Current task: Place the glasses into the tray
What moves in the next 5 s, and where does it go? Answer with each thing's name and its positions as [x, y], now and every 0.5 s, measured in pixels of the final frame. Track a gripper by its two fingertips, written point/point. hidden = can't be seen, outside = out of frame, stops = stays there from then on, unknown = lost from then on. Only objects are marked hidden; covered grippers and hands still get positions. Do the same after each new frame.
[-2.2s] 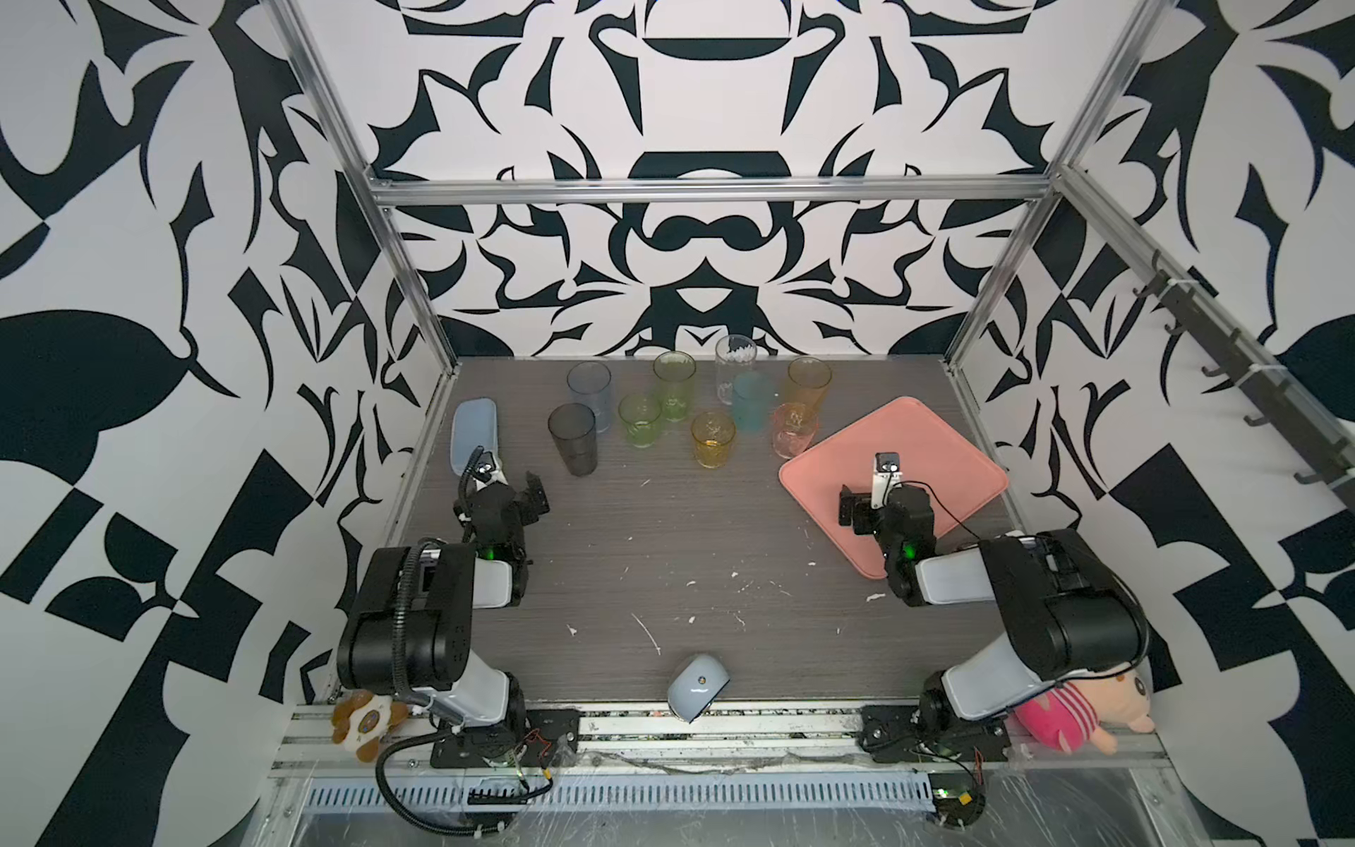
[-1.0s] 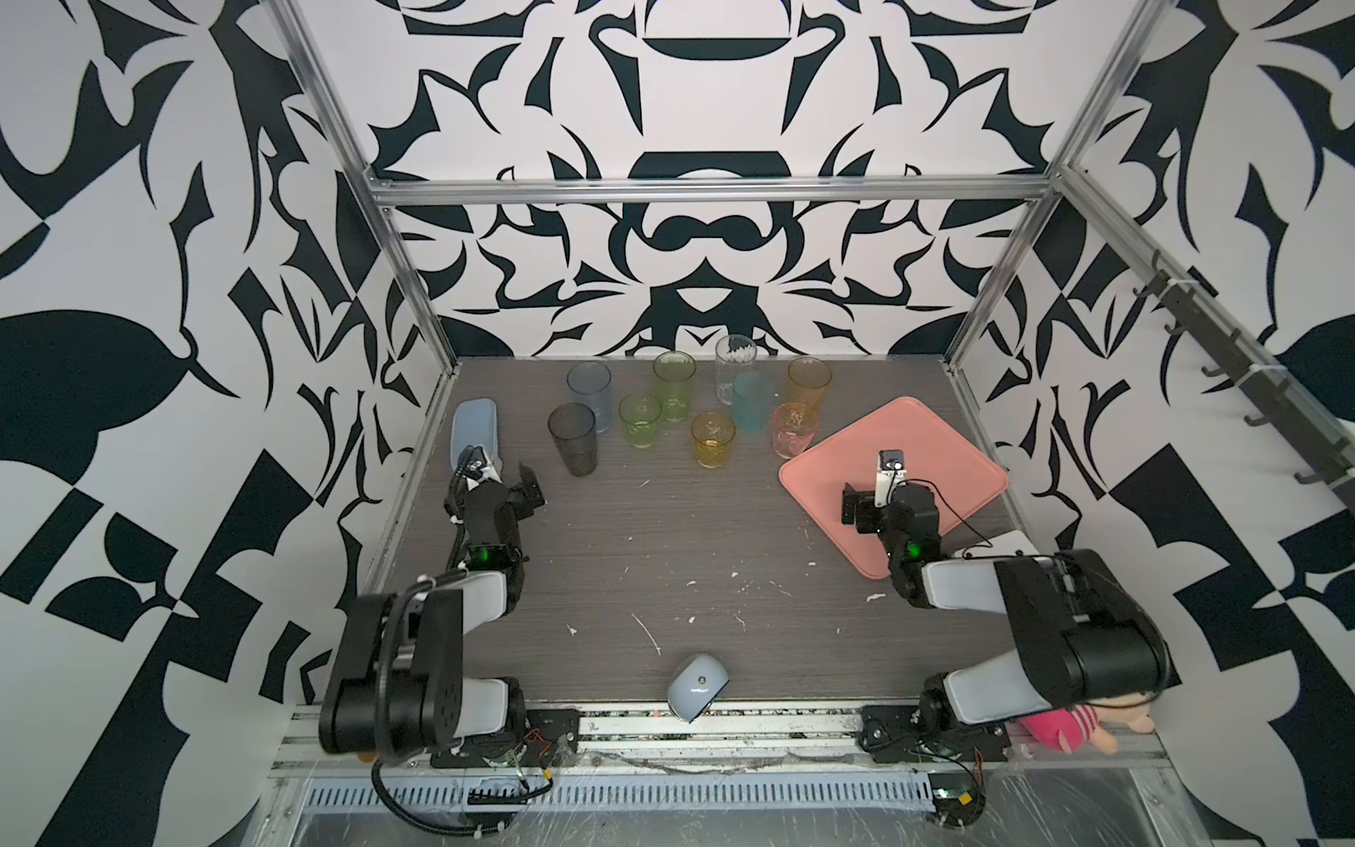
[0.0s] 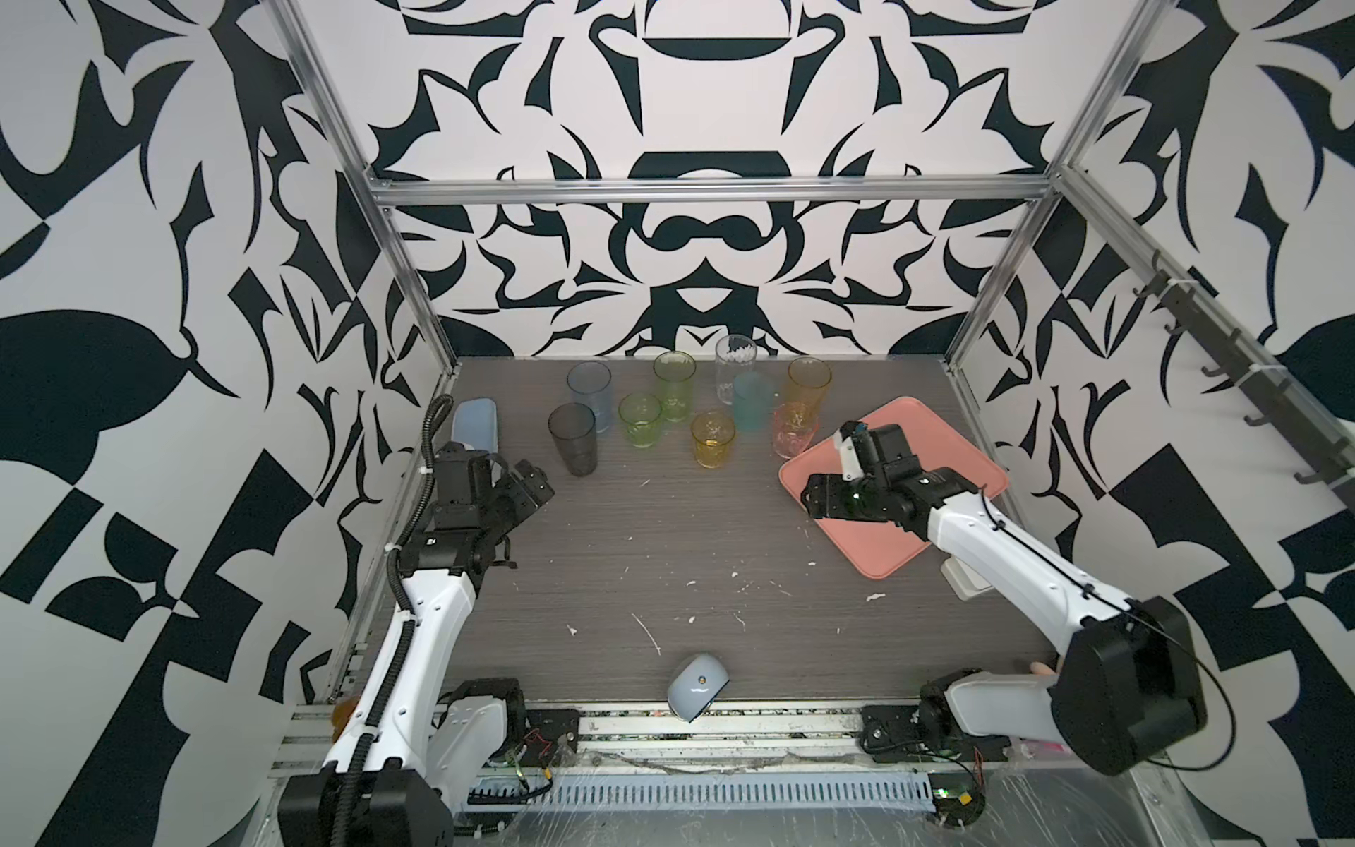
pink tray: [893, 483] [893, 483] [892, 485] [884, 495] [860, 513] [824, 528] [784, 534] [748, 534] [718, 533] [703, 531] [704, 531]
robot's left gripper: [498, 510]/[542, 474] [522, 514]/[564, 482] [536, 513]/[575, 485] [538, 513]/[576, 486] [537, 513]/[576, 485] [536, 513]/[575, 486] [533, 514]/[573, 487] [521, 515]/[563, 488] [516, 521]/[559, 492] stops
robot's right gripper: [804, 497]/[846, 501] [802, 526]/[836, 526] [810, 531]/[826, 531] [806, 531]/[810, 530] [768, 535]/[770, 535] [726, 540]/[726, 540] [680, 538]/[680, 538] [640, 537]/[641, 537] [616, 535]/[616, 535] [591, 527]/[600, 528] [588, 506]/[604, 505]

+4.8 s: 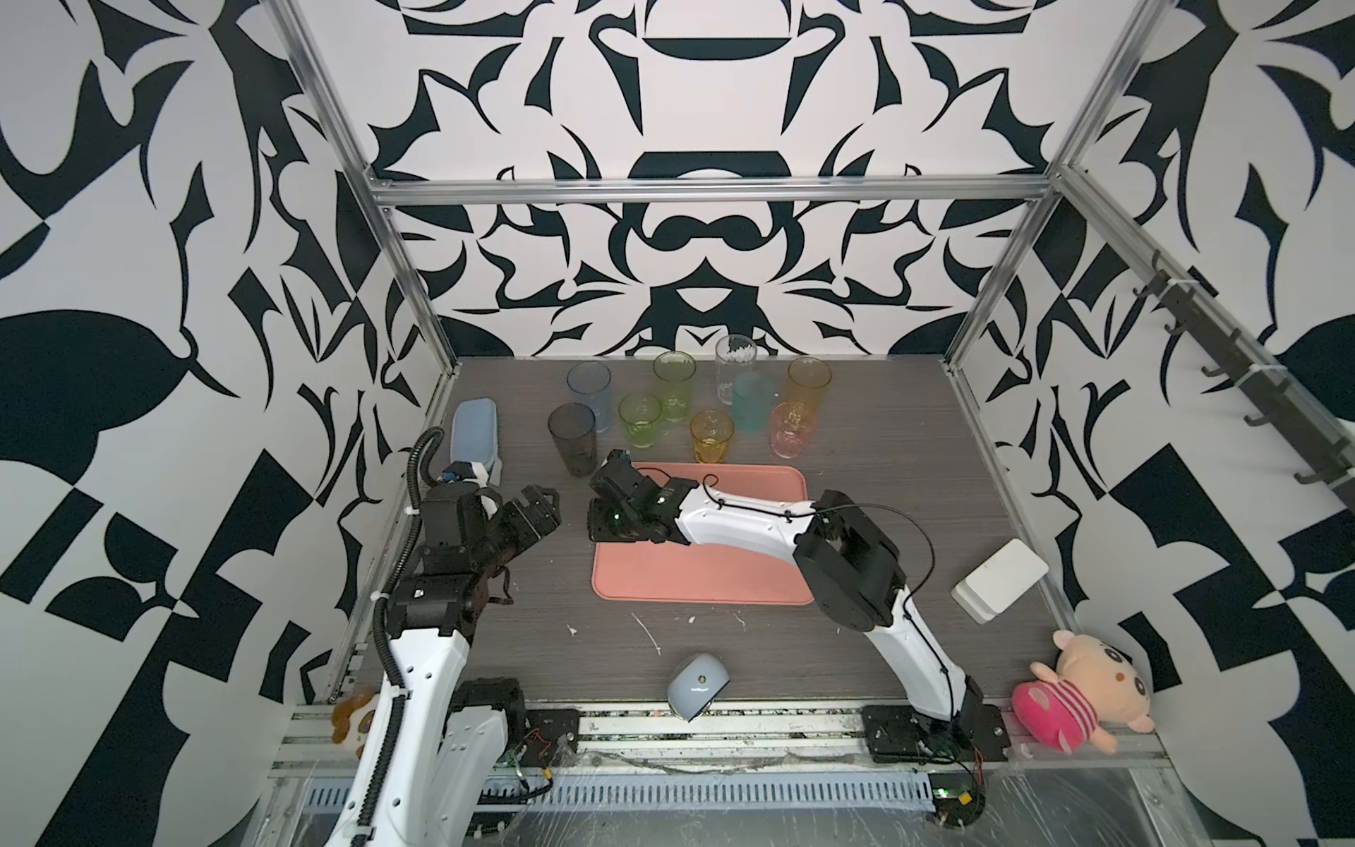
robot's left gripper: [512, 524]/[556, 494] [522, 518]/[563, 488] [529, 524]/[569, 494] [510, 454]/[553, 424] [509, 385]/[552, 357] [526, 372]/[562, 346] [555, 379]/[585, 361] [563, 387]/[584, 376] [564, 389]/[576, 383] [563, 389]/[567, 387] [549, 368]/[552, 366]
robot's right gripper: [587, 526]/[602, 526] [616, 477]/[633, 475] [723, 464]/[741, 463] [752, 475]/[775, 471] [767, 473]/[791, 469] stops

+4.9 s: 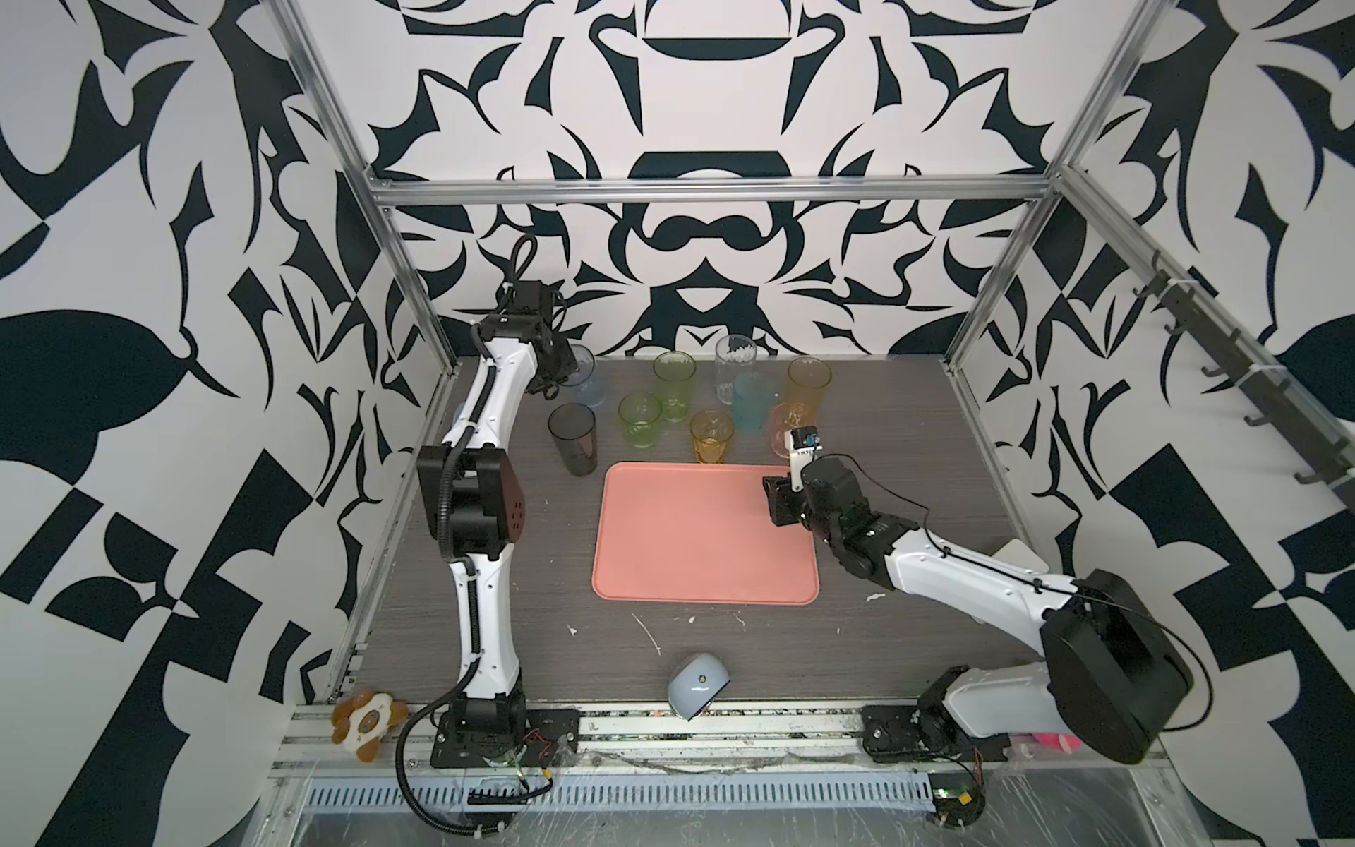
pale blue glass: [580, 375] [602, 373] [625, 371] [632, 403] [640, 436] [642, 460] [636, 467] stops
robot's left gripper: [553, 376]/[556, 374] [542, 351]/[546, 349] [590, 371]/[595, 370] [613, 412]/[618, 411] [616, 438]/[620, 437] [617, 459]/[621, 459] [609, 457]/[614, 457] [605, 460]/[608, 459] [604, 455]/[607, 454] [599, 455]/[615, 453] [595, 442]/[615, 439]

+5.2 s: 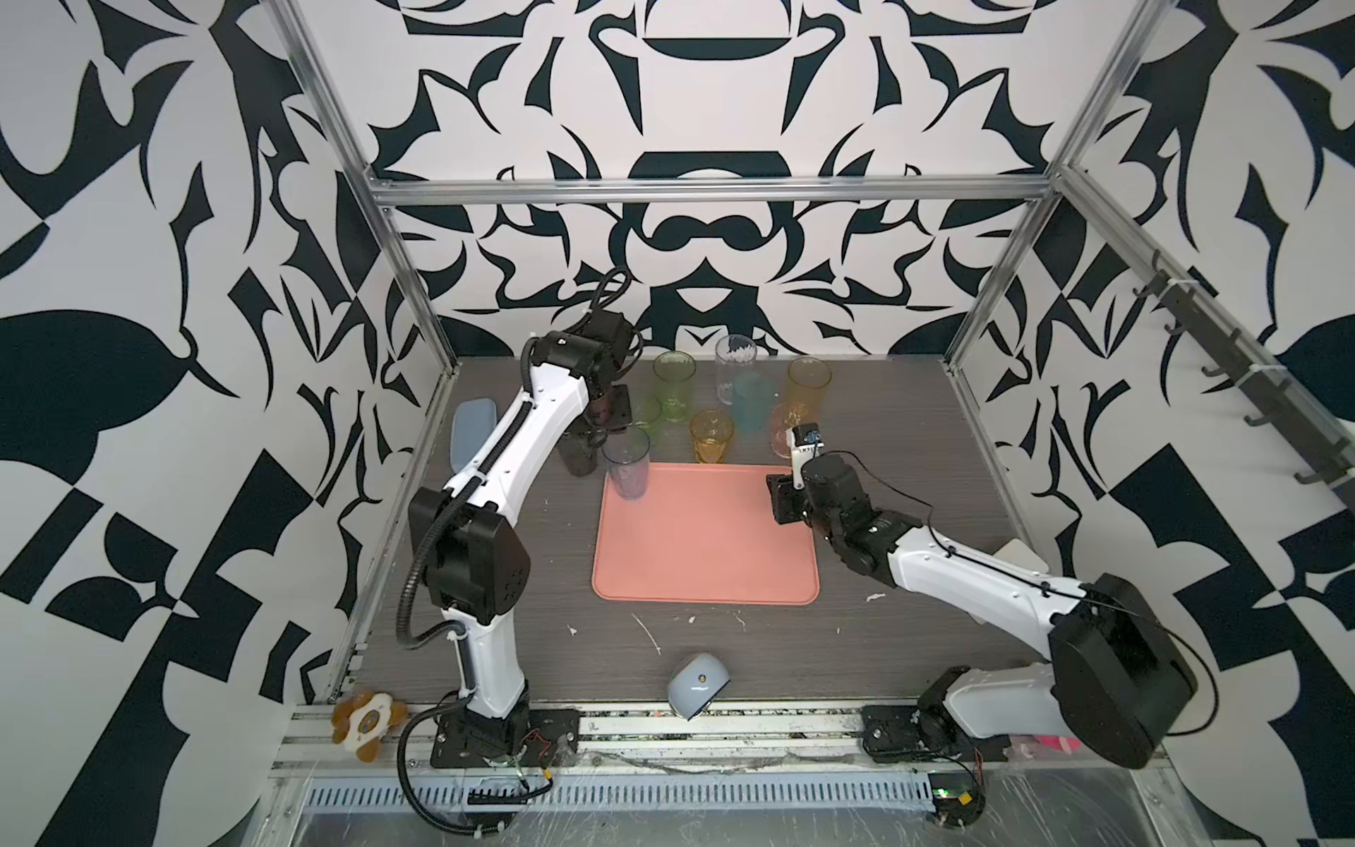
robot's left gripper: [590, 430]/[611, 427] [554, 421]/[585, 413] [526, 436]/[553, 421] [532, 442]/[560, 427] [532, 437]/[560, 423] [538, 441]/[558, 431] [542, 443]/[553, 438] [541, 444]/[544, 443] [530, 436]/[534, 435] [521, 438]/[524, 437] [533, 463]/[536, 462]

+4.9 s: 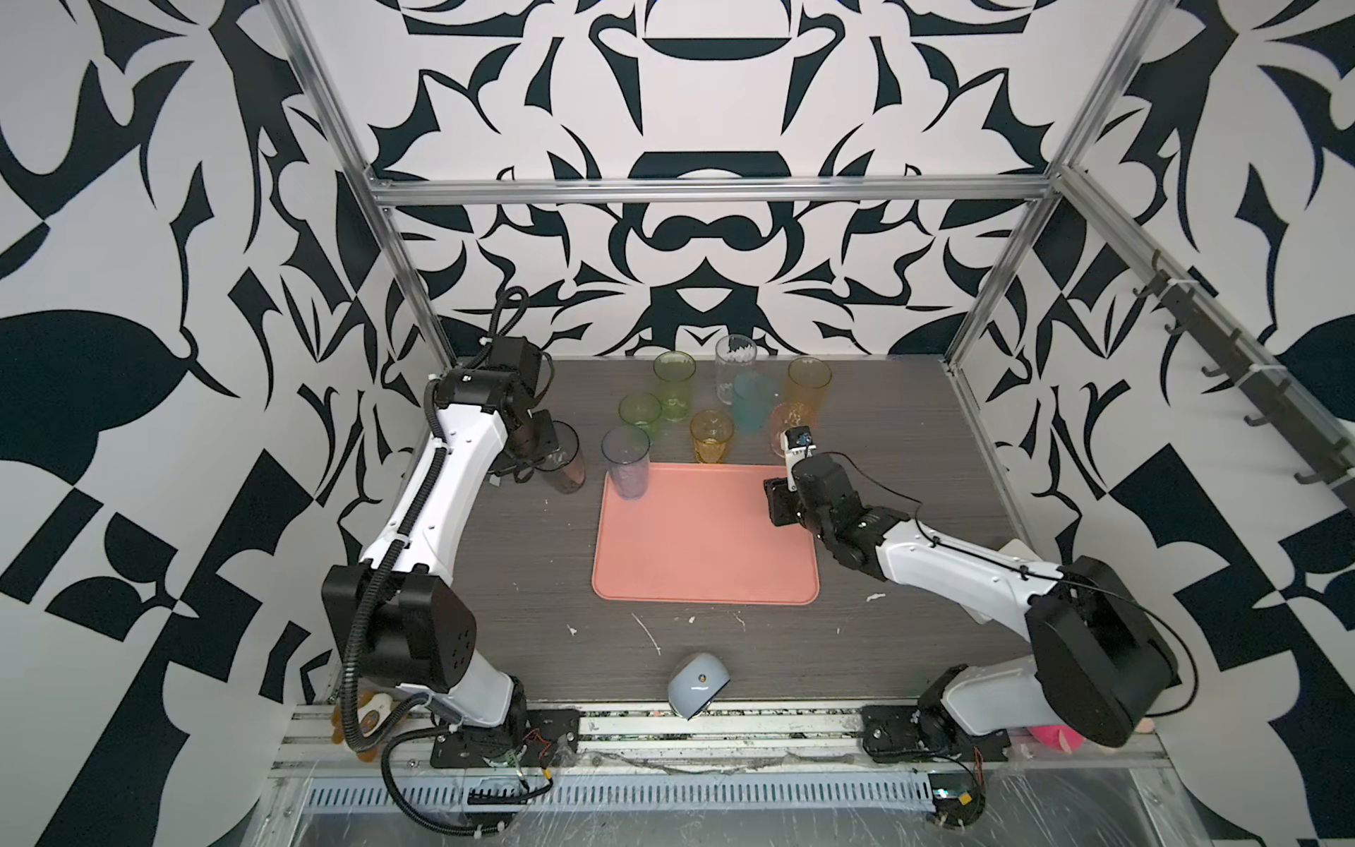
dark gray glass: [559, 455] [576, 479] [597, 494] [612, 500] [619, 505] stops
robot's left gripper: [530, 460]/[534, 458] [550, 481]/[554, 480] [570, 492]/[574, 492] [587, 496]/[592, 496] [594, 503]/[598, 502] [598, 505]/[602, 505] [599, 504]/[602, 504] [595, 505]/[605, 503] [593, 495]/[610, 494] [584, 435]/[611, 431] [601, 396]/[634, 393]

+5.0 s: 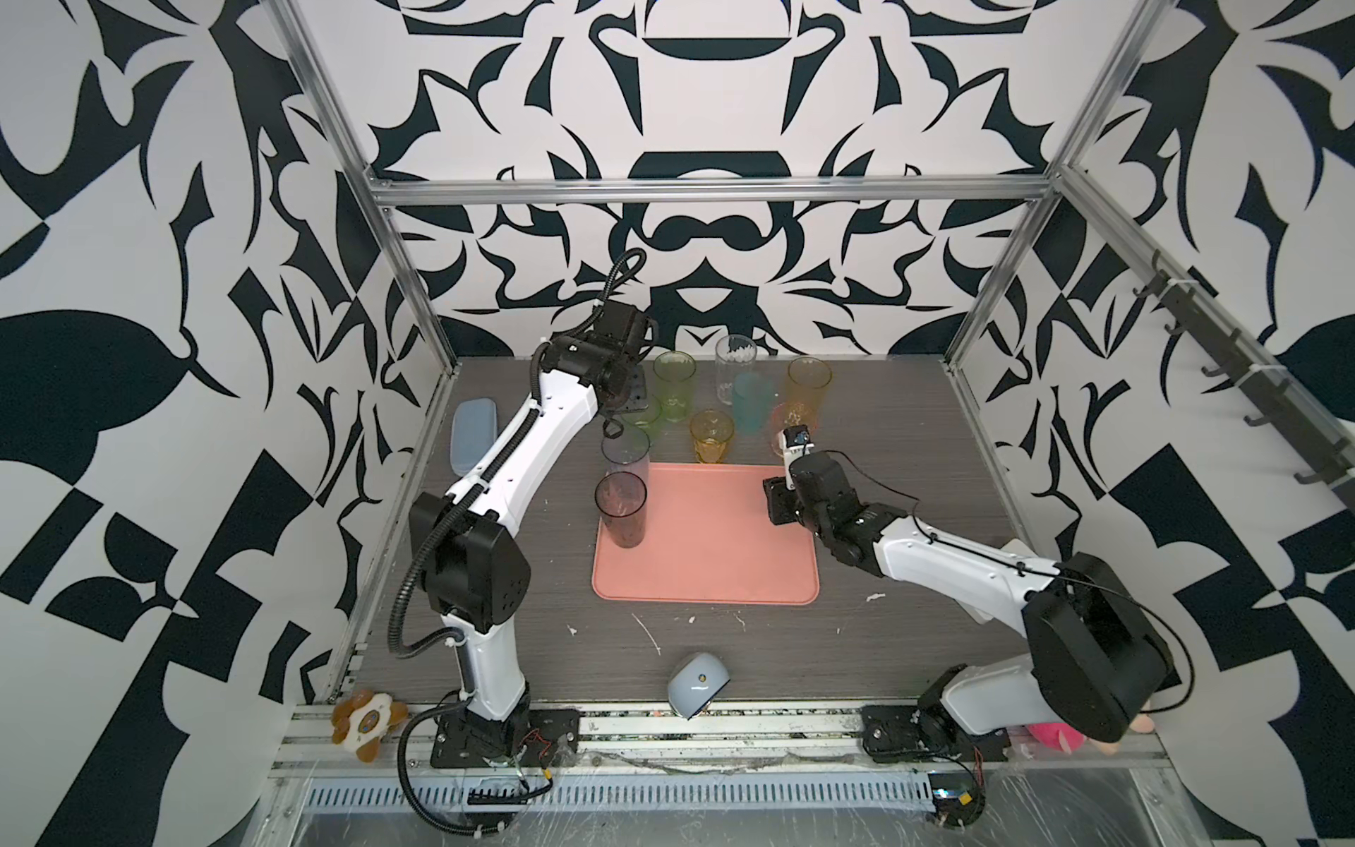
robot's left gripper: [600, 398]/[632, 395] [616, 370]/[652, 365] [629, 357]/[664, 350] [641, 359]/[670, 352] [644, 364]/[671, 355] [647, 366]/[672, 357] [653, 369]/[670, 363] [656, 371]/[667, 367] [658, 376]/[662, 374] [658, 376]/[661, 374] [647, 369]/[651, 368]

